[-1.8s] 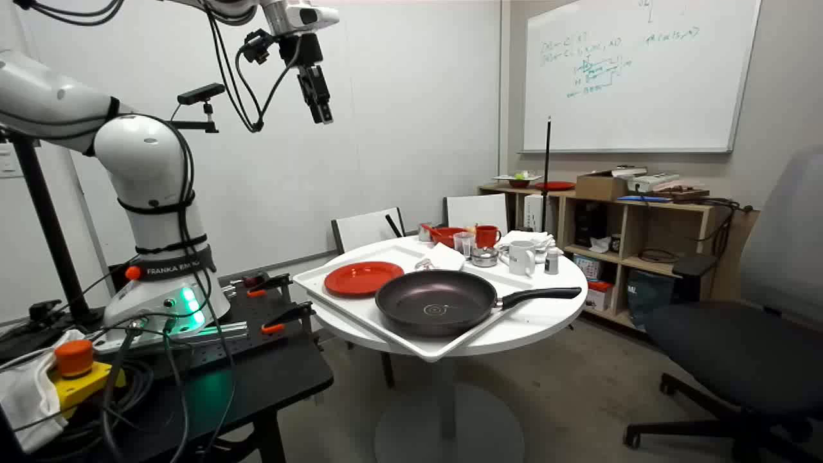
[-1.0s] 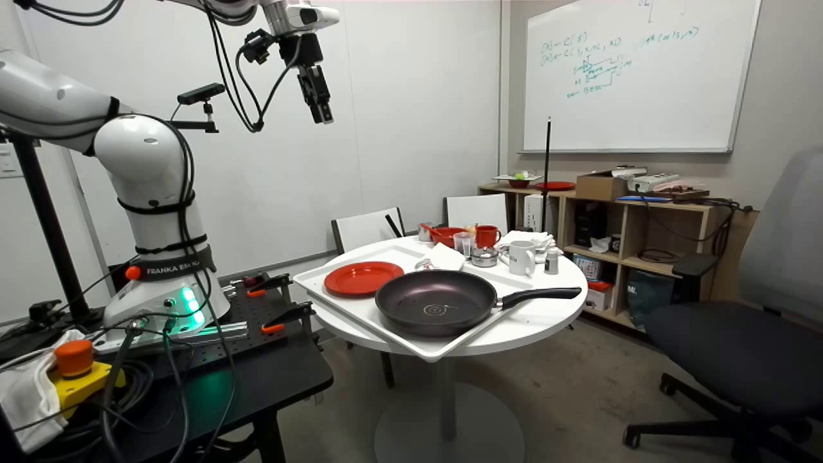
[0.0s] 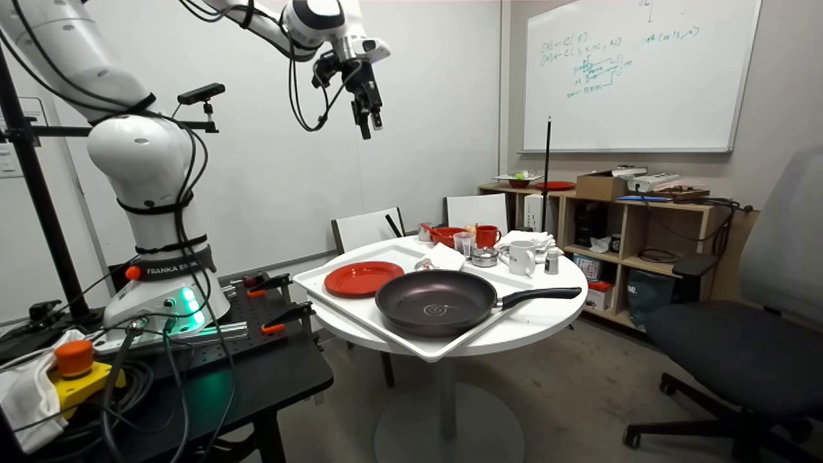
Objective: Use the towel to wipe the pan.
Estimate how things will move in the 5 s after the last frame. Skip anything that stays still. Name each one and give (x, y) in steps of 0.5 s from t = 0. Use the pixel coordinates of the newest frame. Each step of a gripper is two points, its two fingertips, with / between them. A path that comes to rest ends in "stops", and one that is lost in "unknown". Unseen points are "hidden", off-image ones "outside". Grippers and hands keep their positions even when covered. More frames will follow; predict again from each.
gripper: (380, 130)/(369, 139) (418, 153)/(402, 161) (430, 192)/(410, 196) (431, 207)/(410, 210) (433, 212)/(413, 215) (440, 239)/(418, 240) (439, 248)/(417, 246) (444, 261)/(422, 259) (448, 266)/(425, 264) (443, 270)/(424, 267) (435, 268)/(429, 267)

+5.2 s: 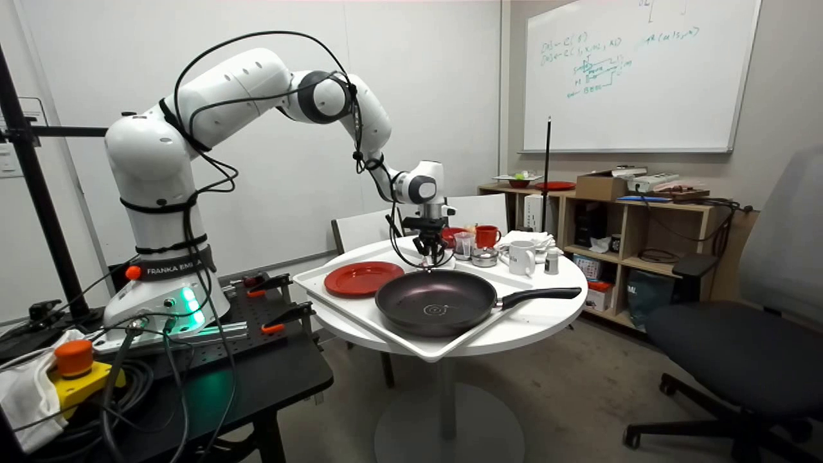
white towel with red stripes: (436, 258) (435, 247) (435, 236) (431, 245) (426, 273) (428, 296) (437, 289) (425, 286) (412, 293) (398, 300) (398, 305)
gripper: (433, 267)/(429, 267) (432, 257)/(427, 256) (431, 232)/(427, 232) (429, 243)/(425, 242) (426, 271)/(422, 269) (429, 299)/(426, 296) (438, 294)/(435, 292) (425, 290)/(422, 287) (409, 294)/(406, 291) (389, 306)/(387, 303) (393, 316)/(392, 311)

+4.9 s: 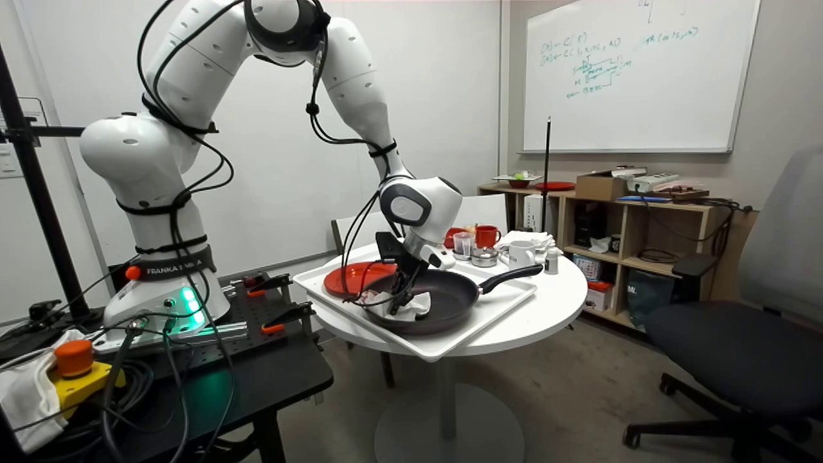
white towel with red stripes: (396, 305) (412, 305) (415, 305) (416, 305) (424, 306) (432, 306) (437, 301) (441, 296) (435, 294) (435, 295) (446, 300)
gripper: (391, 315)/(390, 311) (409, 314)/(409, 310) (413, 314)/(412, 310) (413, 316)/(413, 312) (422, 316)/(423, 312) (435, 315)/(436, 311) (448, 310)/(447, 306) (448, 303)/(446, 299) (434, 300)/(431, 296) (432, 301)/(429, 298) (448, 310)/(445, 306)

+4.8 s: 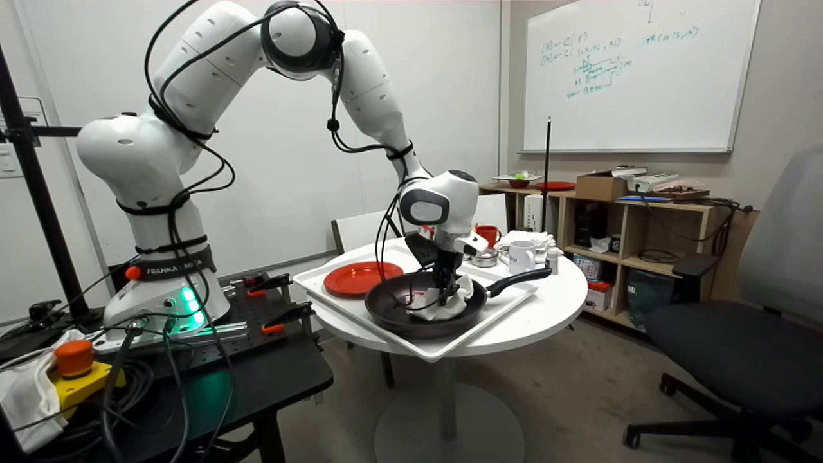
white towel with red stripes: (441, 298) (454, 303) (452, 302) (449, 300) (440, 299) (427, 297) (414, 295) (408, 297) (405, 300) (406, 303) (421, 306)
gripper: (441, 305)/(439, 302) (454, 316)/(452, 311) (459, 320)/(457, 316) (455, 314)/(453, 310) (443, 305)/(440, 301) (429, 301)/(425, 298) (417, 300)/(413, 298) (401, 302)/(396, 300) (397, 306)/(392, 304) (406, 312)/(402, 309) (423, 318)/(420, 314)

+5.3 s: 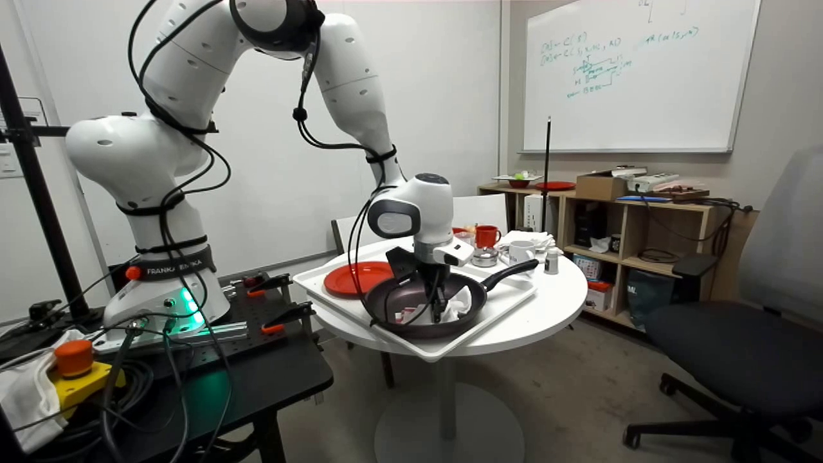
white towel with red stripes: (435, 309) (448, 309) (457, 305) (460, 300) (454, 296) (436, 281) (425, 257) (417, 236) (423, 234) (430, 250) (430, 260)
gripper: (437, 322)/(434, 318) (450, 325)/(449, 320) (459, 320)/(457, 315) (464, 312)/(462, 308) (459, 304)/(456, 300) (439, 286)/(437, 282) (425, 257)/(422, 254) (417, 237)/(415, 234) (423, 233)/(421, 230) (431, 251)/(430, 249) (431, 267)/(430, 265)

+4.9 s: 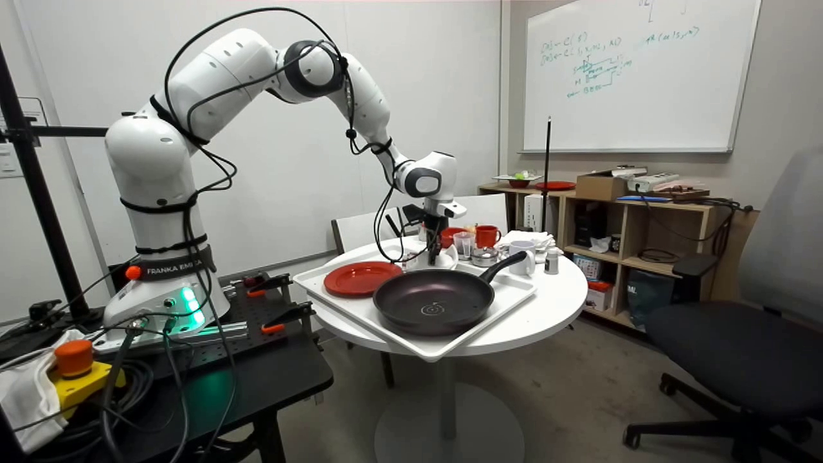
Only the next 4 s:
gripper: (432, 265)/(431, 263) (426, 275)/(424, 272) (424, 274)/(421, 271) (422, 273)/(419, 271) (424, 274)/(417, 268) (428, 272)/(416, 261) (425, 255)/(412, 245) (419, 249)/(410, 240) (414, 257)/(407, 251)

